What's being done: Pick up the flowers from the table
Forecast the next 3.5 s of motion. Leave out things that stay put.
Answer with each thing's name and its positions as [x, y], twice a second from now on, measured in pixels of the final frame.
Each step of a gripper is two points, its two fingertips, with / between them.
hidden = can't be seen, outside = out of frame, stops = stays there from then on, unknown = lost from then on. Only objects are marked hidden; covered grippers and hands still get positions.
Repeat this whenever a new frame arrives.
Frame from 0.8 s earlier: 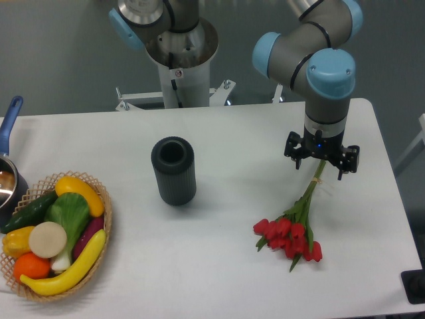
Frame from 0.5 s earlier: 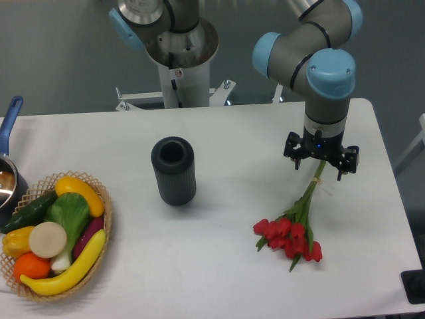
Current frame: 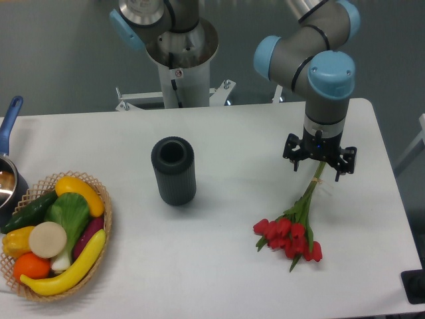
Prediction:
bunch of red tulips: [296, 225] [296, 225] [296, 225] [296, 225] [296, 222] [296, 219] [300, 194] [303, 181]
gripper: [338, 176]/[300, 167] [326, 180]/[291, 169] [324, 189]/[291, 177] [319, 203]/[291, 192] [304, 200]/[304, 200] [307, 195]/[307, 195] [309, 169]/[309, 169] [314, 155]/[314, 155]

